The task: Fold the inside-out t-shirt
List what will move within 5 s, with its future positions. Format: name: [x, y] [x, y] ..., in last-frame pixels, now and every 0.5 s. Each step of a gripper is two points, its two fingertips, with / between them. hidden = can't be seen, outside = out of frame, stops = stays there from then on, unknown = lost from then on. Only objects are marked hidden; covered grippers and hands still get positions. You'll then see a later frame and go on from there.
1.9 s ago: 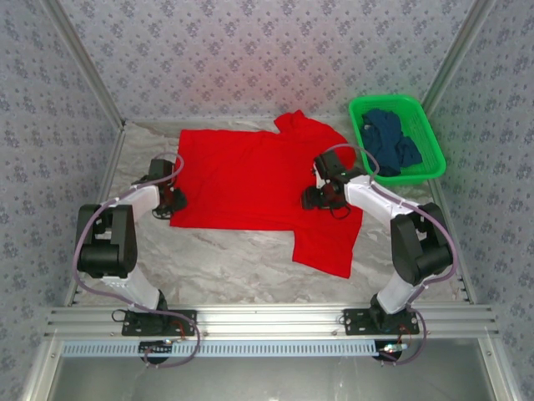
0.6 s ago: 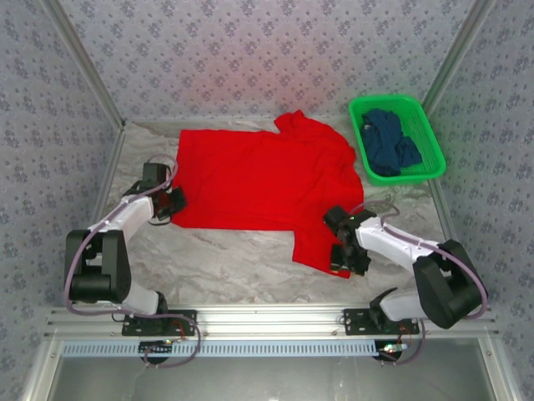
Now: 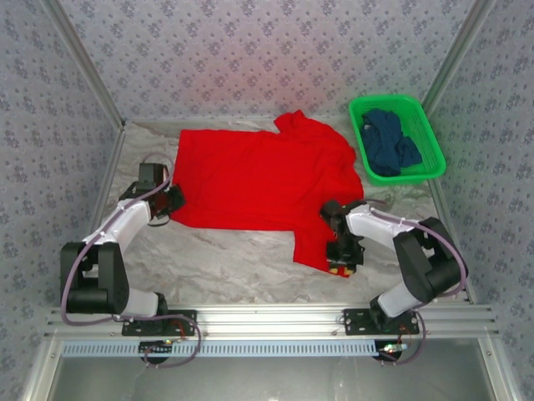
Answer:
robot's left gripper: [179, 201]/[179, 201] [178, 200]/[178, 200] [170, 220]/[170, 220] [170, 231]/[170, 231] [172, 199]/[172, 199] [169, 195]/[169, 195] [170, 195]/[170, 195] [168, 194]/[168, 194] [166, 194]/[166, 194] [171, 197]/[171, 197] [161, 192]/[173, 182]
robot's right gripper: [336, 271]/[345, 272] [341, 266]/[341, 266] [351, 261]/[352, 262] [363, 247]/[364, 247] [349, 190]/[350, 190] [340, 177]/[340, 177] [337, 170]/[338, 170] [336, 168]/[336, 168] [337, 159]/[338, 159] [323, 160]/[330, 161] [317, 185]/[328, 187]

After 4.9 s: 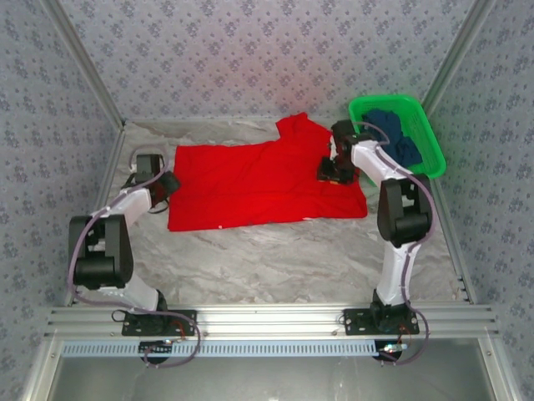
robot's left gripper: [161, 191]/[172, 182] [164, 195]/[177, 184] [164, 195]/[177, 184] [163, 196]/[177, 185] [164, 200]/[177, 189] [179, 208]/[194, 197] [182, 211]/[197, 201] [182, 213]/[197, 203] [182, 213]/[197, 203] [181, 217]/[196, 206] [179, 218]/[193, 207]
robot's right gripper: [320, 179]/[331, 181] [312, 186]/[321, 189] [315, 187]/[323, 190] [315, 185]/[316, 185] [299, 153]/[303, 154] [315, 170]/[325, 172] [324, 164]/[331, 167] [316, 154]/[318, 155] [317, 153]/[323, 157] [332, 191]/[340, 193] [349, 207]/[357, 209]

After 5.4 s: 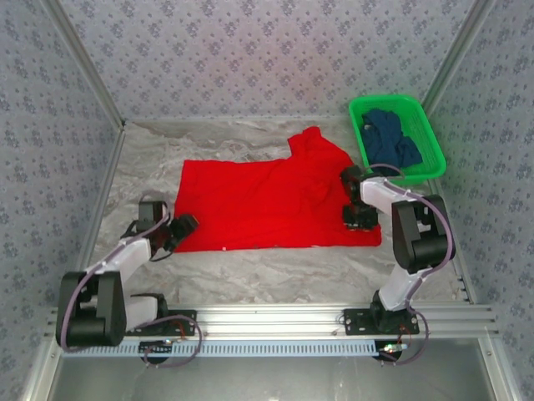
red t-shirt: [282, 198] [281, 205] [279, 212] [280, 215] stops
robot's left gripper: [182, 237]/[194, 225] [179, 253]/[191, 239] [180, 208]/[193, 195] [179, 210]/[192, 198] [178, 184]/[191, 173] [179, 181]/[192, 170] stops
robot's right gripper: [356, 229]/[364, 229] [356, 235]/[367, 236] [340, 208]/[349, 210] [348, 222]/[357, 223] [326, 152]/[340, 154] [323, 144]/[334, 147] [329, 144]/[329, 144] [334, 135]/[337, 136] [330, 137]/[338, 139] [332, 140]/[332, 140] [331, 135]/[331, 135]

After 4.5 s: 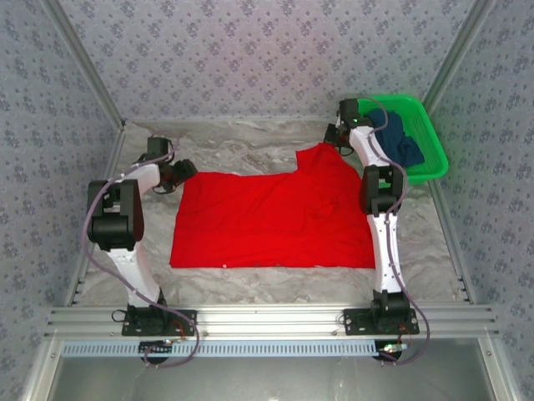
red t-shirt: [282, 217] [282, 217] [282, 217] [282, 217] [282, 216] [281, 216] [282, 223] [281, 227] stops
robot's left gripper: [177, 182]/[192, 172] [178, 179]/[192, 171] [191, 175]/[199, 171] [193, 173]/[193, 173] [187, 169]/[187, 169] [187, 177]/[187, 177] [181, 202]/[181, 202] [178, 206]/[178, 206] [182, 227]/[182, 227] [164, 224]/[181, 214] [192, 214]/[209, 206]
robot's right gripper: [332, 140]/[332, 140] [331, 135]/[331, 136] [330, 135]/[331, 136] [330, 136]/[331, 136] [339, 118]/[339, 118] [336, 140]/[336, 140] [352, 176]/[353, 176] [361, 183]/[361, 183] [357, 208]/[358, 208] [342, 203]/[356, 206] [320, 197]/[329, 198]

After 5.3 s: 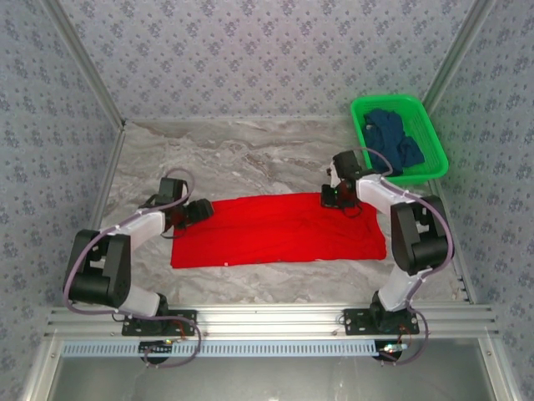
robot's left gripper: [192, 219]/[209, 211] [191, 221]/[209, 213] [192, 221]/[209, 214] [238, 218]/[257, 218] [298, 236]/[311, 240] [308, 246]/[308, 246] [295, 242]/[307, 246] [310, 231]/[321, 235] [312, 238]/[322, 243] stops
robot's right gripper: [324, 203]/[327, 204] [309, 223]/[310, 223] [309, 235]/[318, 234] [344, 232]/[357, 236] [354, 248]/[357, 250] [356, 251]/[360, 253] [352, 221]/[364, 226] [342, 186]/[348, 189] [346, 179]/[355, 182] [346, 189]/[359, 193] [347, 180]/[351, 181]

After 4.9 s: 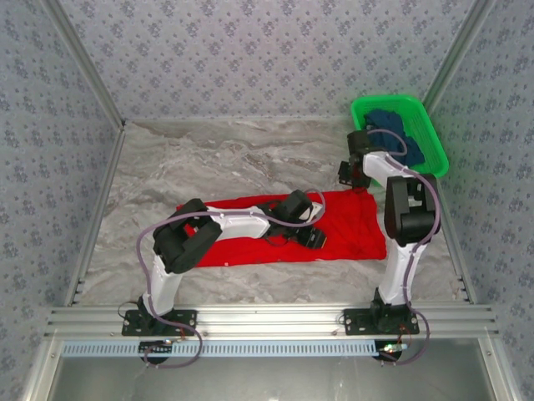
red t-shirt: [281, 229] [281, 229] [281, 229] [282, 229] [283, 229] [283, 229] [286, 229] [304, 230] [300, 233] [283, 236] [271, 238]
robot's left gripper: [312, 238]/[322, 243] [311, 237]/[323, 243] [285, 207]/[301, 212] [253, 211]/[270, 213] [248, 211]/[265, 212] [226, 208]/[243, 206] [203, 220]/[220, 215] [225, 232]/[242, 229] [237, 234]/[254, 231] [211, 230]/[228, 225] [203, 233]/[220, 227]
robot's right gripper: [345, 181]/[352, 183] [353, 188]/[362, 189] [353, 211]/[381, 218] [350, 222]/[378, 227] [355, 223]/[371, 225] [358, 221]/[360, 221] [363, 220]/[364, 220] [378, 206]/[379, 206] [359, 189]/[360, 189] [293, 201]/[293, 200] [271, 215]/[272, 215]

